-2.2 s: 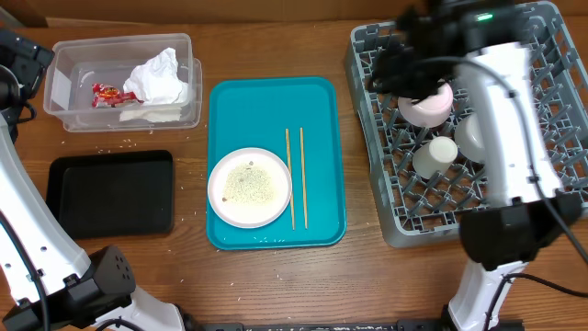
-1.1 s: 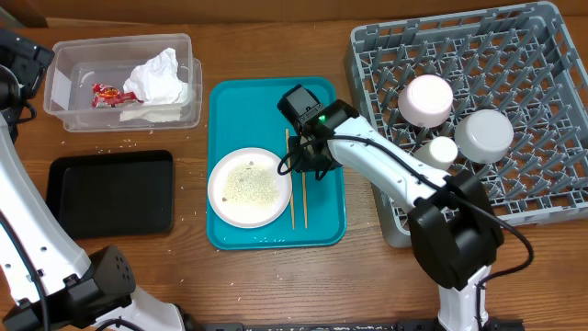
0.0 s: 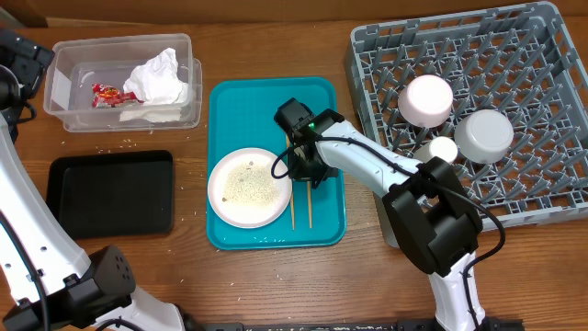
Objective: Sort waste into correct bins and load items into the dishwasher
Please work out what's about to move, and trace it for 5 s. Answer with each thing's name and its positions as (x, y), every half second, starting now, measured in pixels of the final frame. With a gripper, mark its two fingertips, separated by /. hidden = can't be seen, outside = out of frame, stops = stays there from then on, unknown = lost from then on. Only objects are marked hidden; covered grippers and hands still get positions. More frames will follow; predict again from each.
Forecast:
wooden chopstick: (308, 178) (345, 144) (404, 82) (394, 103) (385, 120) stops
wooden chopstick: (290, 179) (290, 179) (290, 179) (290, 179) (290, 179) (290, 179) (292, 179) (300, 177) stops
pile of rice with food scraps: (250, 185) (250, 185) (250, 185) (250, 185) (250, 185) (250, 185) (251, 184) (258, 182) stops
robot's right gripper: (307, 176)/(312, 175) (320, 146)/(320, 146) (404, 80)/(405, 80) (394, 91)/(395, 91) (385, 100)/(395, 99) (326, 114)/(352, 113) (288, 133)/(308, 131) (281, 157)/(298, 154) (288, 162)/(304, 160) (286, 126)/(303, 124) (356, 137)/(370, 138)

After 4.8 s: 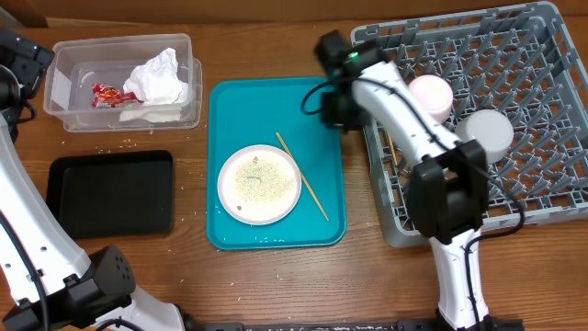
wooden chopstick: (302, 177) (302, 177) (302, 177) (302, 177) (302, 177) (302, 177) (301, 177) (339, 91) (398, 73) (390, 108) (390, 108)
robot's right gripper: (336, 128)/(348, 128) (353, 147)/(378, 145) (328, 196)/(346, 189) (325, 201)/(338, 196) (316, 205)/(326, 200) (313, 207)/(321, 203) (318, 204)/(318, 204) (353, 117)/(353, 117) (404, 109)/(404, 109) (387, 118)/(413, 115) (388, 113)/(416, 113)

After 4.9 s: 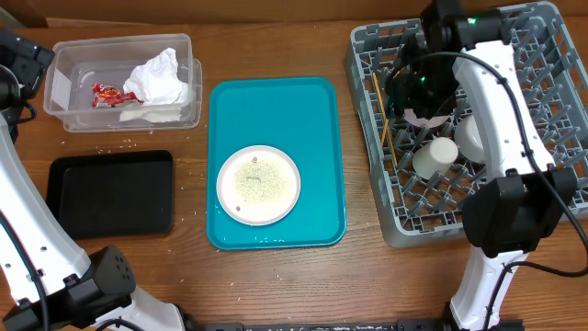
robot's right gripper: (389, 116)/(416, 115) (383, 110)/(411, 112) (380, 110)/(407, 112) (380, 110)/(406, 112) (380, 110)/(406, 112) (377, 109)/(403, 112) (371, 104)/(396, 107) (308, 111)/(350, 109) (334, 95)/(380, 100) (341, 92)/(388, 98) (374, 92)/(423, 99)

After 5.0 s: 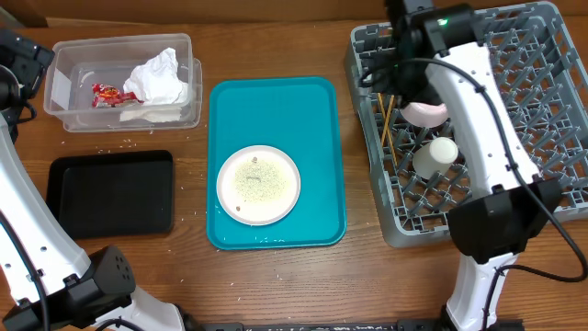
pale pink plate: (258, 185) (258, 185) (258, 185) (258, 185) (258, 185) (258, 185) (258, 185) (258, 185) (260, 185) (254, 184) (255, 164)
pile of rice with food scraps: (260, 181) (260, 181) (260, 181) (260, 181) (260, 181) (260, 181) (260, 181) (260, 181) (261, 181) (256, 180) (256, 161)
robot's left gripper: (13, 120)/(37, 63) (13, 120)/(37, 63) (13, 120)/(37, 63) (105, 98)/(125, 50) (275, 138)/(307, 132) (294, 162)/(313, 160) (295, 174)/(308, 173) (294, 177)/(307, 175) (297, 178)/(303, 177) (294, 182)/(294, 182) (296, 158)/(296, 158)
robot's right gripper: (374, 92)/(423, 99) (438, 85)/(488, 99) (508, 89)/(558, 110) stops

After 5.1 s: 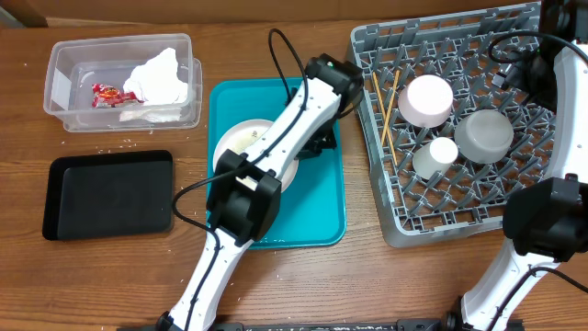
pale pink plate: (255, 159) (185, 137) (134, 150) (116, 156) (112, 156) (104, 156) (116, 161) (120, 156) (121, 149) (122, 141) (167, 143)
pile of rice with food scraps: (256, 156) (187, 141) (138, 164) (121, 175) (119, 179) (114, 191) (125, 199) stops
robot's left gripper: (294, 157)/(294, 157) (209, 113)/(209, 113) (156, 116)/(156, 116) (131, 117)/(132, 117) (124, 112)/(124, 112) (102, 115)/(102, 115) (110, 121)/(110, 121) (104, 122)/(104, 121) (101, 119)/(100, 119) (98, 109)/(97, 109) (104, 105)/(104, 105)

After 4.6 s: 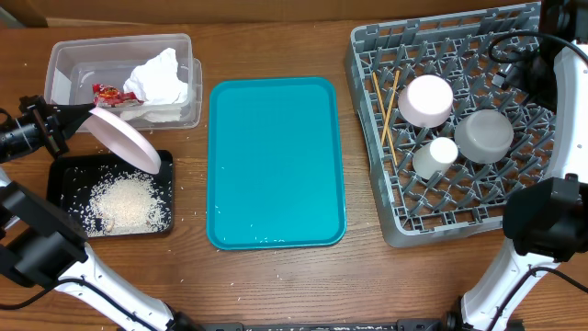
pale pink plate: (122, 140) (178, 143) (235, 147) (263, 159) (264, 170) (263, 172) (263, 172) (263, 172) (263, 172) (296, 128) (379, 19)
robot's left gripper: (97, 107)/(97, 107) (120, 98)/(120, 98) (269, 130)/(269, 130) (302, 154)/(303, 154) (279, 132)/(313, 129) (161, 70)/(201, 44) (81, 84)/(123, 51) (69, 82)/(118, 58) stops
robot's right gripper: (508, 89)/(558, 111) (508, 89)/(558, 111) (508, 89)/(558, 111) (508, 89)/(558, 111) (504, 75)/(551, 99) (404, 60)/(437, 86) (283, 131)/(325, 125) (289, 167)/(317, 163) (292, 173)/(309, 172) (309, 143)/(309, 143) (439, 29)/(439, 29)

